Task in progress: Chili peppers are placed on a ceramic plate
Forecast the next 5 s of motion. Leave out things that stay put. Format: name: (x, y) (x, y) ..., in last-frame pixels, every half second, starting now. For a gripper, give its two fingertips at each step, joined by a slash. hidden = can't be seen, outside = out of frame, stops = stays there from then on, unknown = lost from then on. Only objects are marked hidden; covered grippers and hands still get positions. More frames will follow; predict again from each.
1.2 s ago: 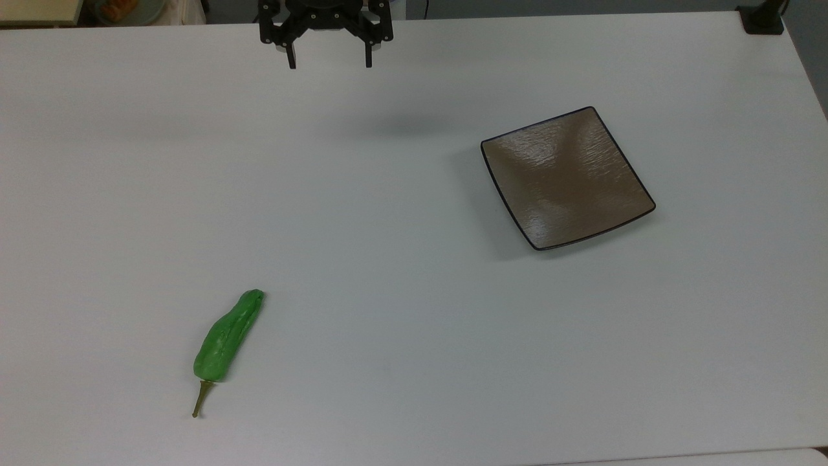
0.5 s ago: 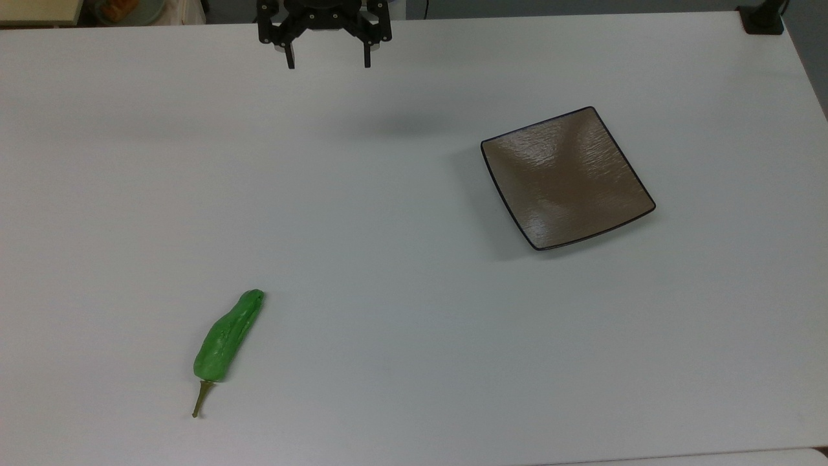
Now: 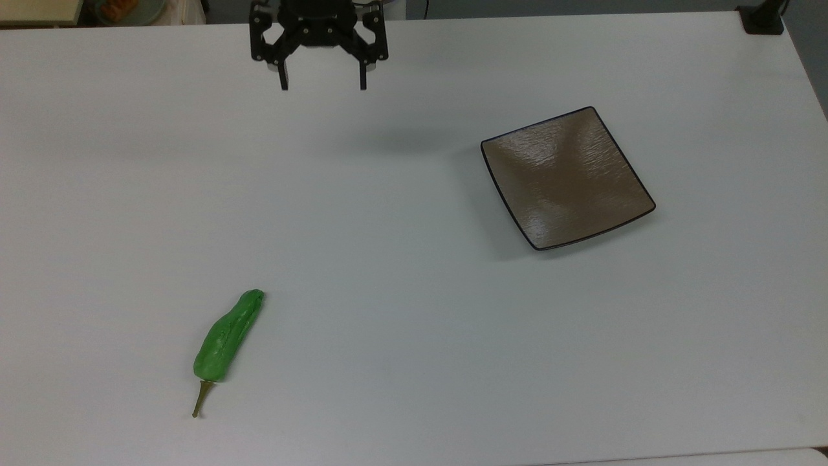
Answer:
green chili pepper: (226, 343) (226, 343) (226, 343) (226, 343) (226, 343) (226, 343) (225, 344) (223, 337) (242, 305) (304, 251) (406, 206)
gripper: (288, 86)/(359, 85) (252, 163)/(323, 173) (210, 222)/(275, 238) (190, 285)/(251, 303) (189, 313)/(247, 331) (193, 334)/(250, 350) (213, 348)/(235, 354) (208, 349)/(231, 355) (229, 312)/(252, 319) (290, 247)/(315, 252) (394, 207)/(420, 207)

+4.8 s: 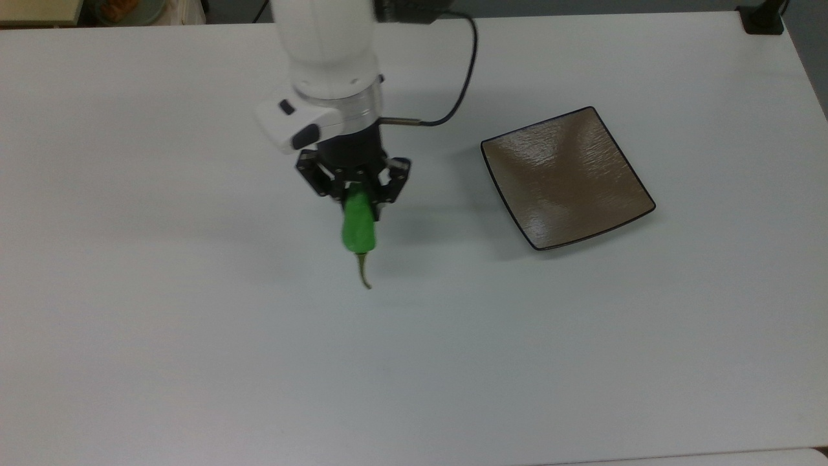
green chili pepper: (360, 215) (477, 193) (531, 171) (545, 168) stops
gripper: (348, 215)/(373, 217) (466, 192)/(492, 190) (538, 161)/(566, 159) (521, 159)/(581, 155) (486, 145)/(545, 140) (400, 87)/(464, 89) (341, 51)/(408, 53) (314, 61)/(380, 63) (316, 68)/(381, 70) (312, 68)/(378, 70) (300, 68)/(367, 71)

